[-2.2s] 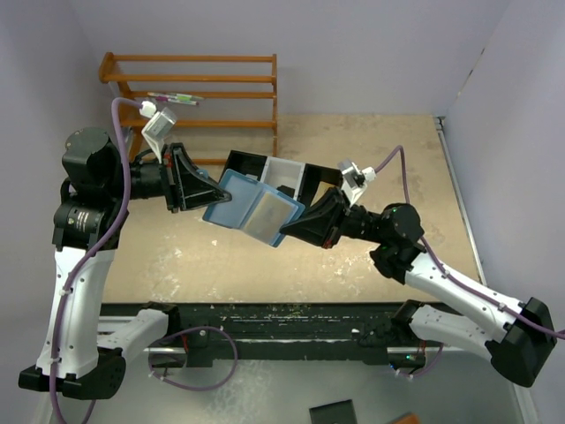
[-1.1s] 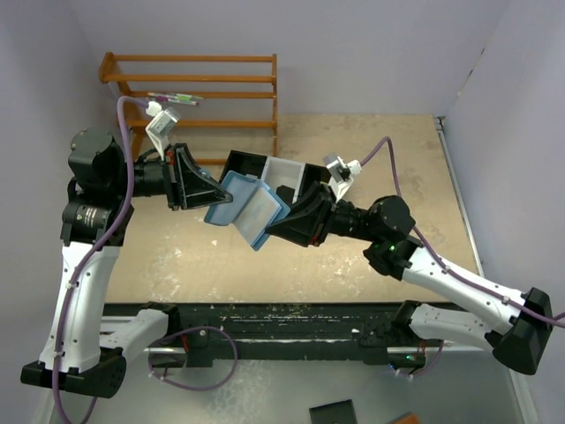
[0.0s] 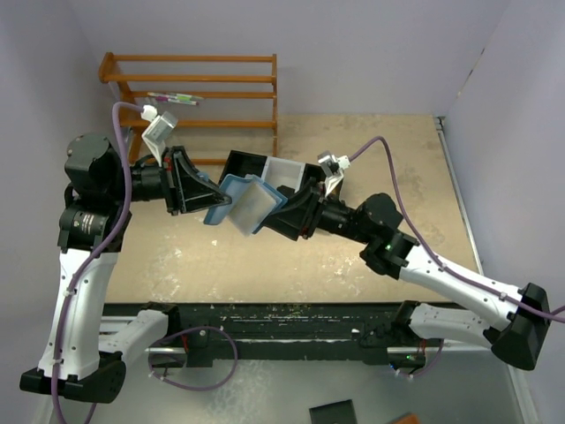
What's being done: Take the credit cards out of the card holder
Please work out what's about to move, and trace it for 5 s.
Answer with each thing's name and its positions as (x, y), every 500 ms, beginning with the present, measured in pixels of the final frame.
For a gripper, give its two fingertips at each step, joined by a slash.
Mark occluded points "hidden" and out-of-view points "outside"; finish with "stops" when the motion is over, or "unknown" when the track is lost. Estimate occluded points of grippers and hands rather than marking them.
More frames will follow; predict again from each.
blue card holder: (245, 204) (241, 201) (239, 198) (238, 201) (239, 202) (238, 203) (241, 212) (244, 220) stops
robot's left gripper: (232, 198)/(232, 199) (232, 198)/(232, 198) (230, 196)/(231, 196) (230, 202)/(230, 203) (230, 201)/(230, 202) (230, 201)/(230, 202) (230, 209)/(230, 209) (229, 213)/(229, 213) (228, 210)/(228, 210) stops
robot's right gripper: (260, 217)/(261, 211) (251, 210)/(255, 206) (250, 204)/(256, 202) (245, 203)/(255, 200) (244, 215)/(246, 206) (240, 213)/(246, 205) (251, 194)/(265, 175) (263, 214)/(277, 186) (275, 262)/(279, 236) (268, 252)/(267, 236) (269, 251)/(268, 243)

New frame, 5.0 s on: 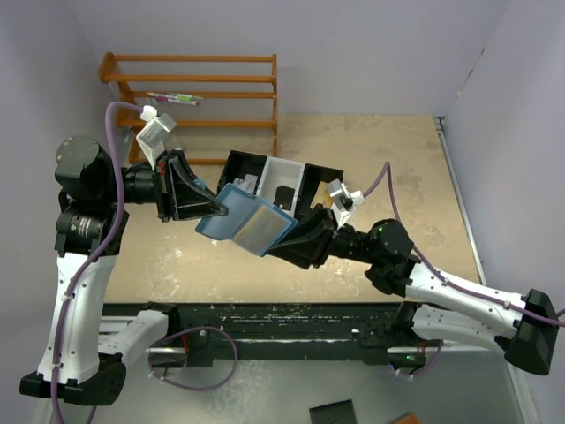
blue card holder: (246, 220) (248, 221) (246, 217) (244, 211) (239, 203) (238, 199) (236, 204) (240, 216) (240, 217) (238, 202) (237, 206)
robot's left gripper: (228, 208)/(227, 209) (227, 208)/(227, 209) (227, 207)/(227, 207) (228, 206)/(228, 206) (229, 202)/(229, 202) (230, 197)/(230, 197) (229, 207)/(229, 208) (226, 213)/(226, 214) (226, 212)/(226, 213) (224, 195)/(225, 198) (220, 212)/(231, 231)
robot's right gripper: (269, 250)/(268, 242) (271, 250)/(271, 248) (265, 240)/(265, 231) (257, 235)/(256, 220) (249, 216)/(249, 208) (243, 202)/(245, 201) (242, 206)/(251, 202) (237, 211)/(247, 200) (243, 215)/(247, 208) (242, 201)/(243, 201) (246, 206)/(247, 206)

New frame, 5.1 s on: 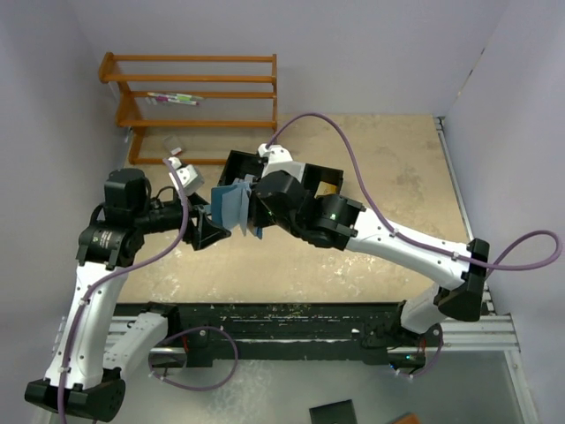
blue card holder: (237, 207) (241, 206) (248, 209) (257, 212) (262, 209) (263, 209) (260, 210) (256, 211) (255, 216) stops
gold credit card: hidden (239, 208) (240, 209) (246, 211) (254, 211) (255, 210) (251, 211) (246, 211) (241, 216) stops
robot's left gripper: (220, 213)/(232, 232) (223, 214)/(234, 233) (226, 216)/(233, 227) (234, 210)/(238, 221) (233, 212)/(237, 224) (233, 209)/(238, 229) (224, 195)/(239, 213) (237, 205)/(242, 221) (240, 212)/(240, 214) (241, 216)/(240, 218) (240, 218)/(238, 221)
robot's right gripper: (246, 206)/(247, 206) (256, 203)/(257, 203) (261, 211)/(261, 211) (257, 220)/(258, 220) (269, 209)/(270, 209) (273, 201)/(274, 201) (267, 205)/(268, 204) (266, 209)/(267, 209) (262, 216)/(263, 216) stops

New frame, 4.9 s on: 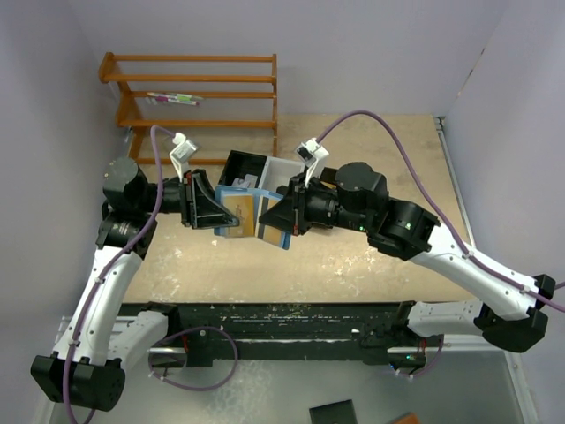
blue card holder: (253, 216) (253, 214) (252, 209) (247, 196) (248, 193) (251, 194) (248, 194) (247, 192) (245, 195) (245, 202) (247, 203)
gold credit card: (238, 216) (237, 213) (237, 209) (232, 197) (234, 196) (237, 197) (235, 198) (233, 195) (231, 198) (233, 204) (240, 206)
robot's left gripper: (240, 218)/(239, 221) (239, 219)/(238, 219) (239, 213)/(239, 214) (233, 197)/(234, 198) (237, 201)/(237, 202) (239, 203)/(239, 203) (237, 203)/(237, 204) (236, 202)/(236, 202) (234, 204)/(234, 205) (235, 210)/(234, 211) (236, 213)/(235, 213)
robot's right gripper: (260, 216)/(260, 216) (261, 216)/(261, 215) (261, 211)/(271, 203) (298, 191)/(306, 182) (255, 210)/(259, 207) (253, 208)/(253, 206) (248, 210)/(247, 208) (247, 204)/(248, 201) (242, 206)/(242, 206) (244, 212)/(244, 212) (254, 213)/(254, 213)

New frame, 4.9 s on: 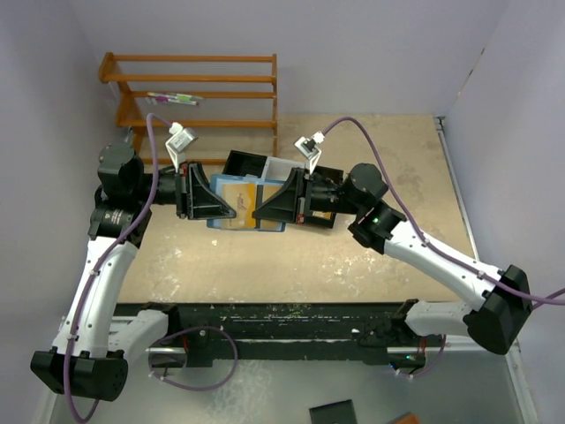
gold credit card: (239, 206) (243, 205) (264, 201) (296, 195) (314, 197) (325, 199) (322, 195) (322, 198) stops
robot's right gripper: (253, 212)/(253, 212) (253, 212)/(253, 211) (252, 209)/(252, 209) (297, 202)/(297, 202) (326, 193)/(326, 193) (327, 197)/(327, 197) (319, 193)/(319, 193) (323, 196)/(324, 196) (327, 184)/(334, 187) (313, 172)/(330, 170) (288, 192)/(298, 173)

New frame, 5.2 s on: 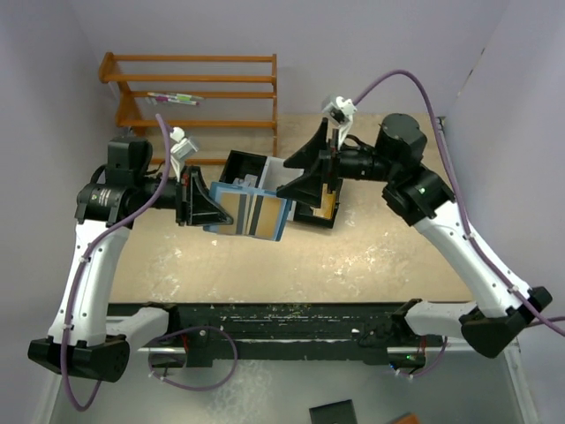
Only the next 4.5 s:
blue card holder: (248, 211) (245, 215) (246, 218) (247, 217) (244, 206) (239, 202) (236, 211) (237, 219) (246, 200) (256, 180)
robot's left gripper: (234, 219)/(233, 219) (232, 223)/(232, 224) (232, 225)/(232, 226) (234, 225)/(232, 234) (229, 210)/(231, 236) (232, 208)/(233, 219) (234, 218)/(234, 218) (234, 224)/(234, 224) (230, 218)/(233, 238) (232, 208)/(233, 229)
robot's right gripper: (277, 191)/(282, 166) (260, 219)/(261, 200) (250, 220)/(248, 203) (233, 219)/(233, 219) (253, 181)/(253, 181) (239, 191)/(239, 191) (242, 206)/(242, 196) (239, 218)/(241, 203) (240, 214)/(240, 214) (268, 181)/(268, 181)

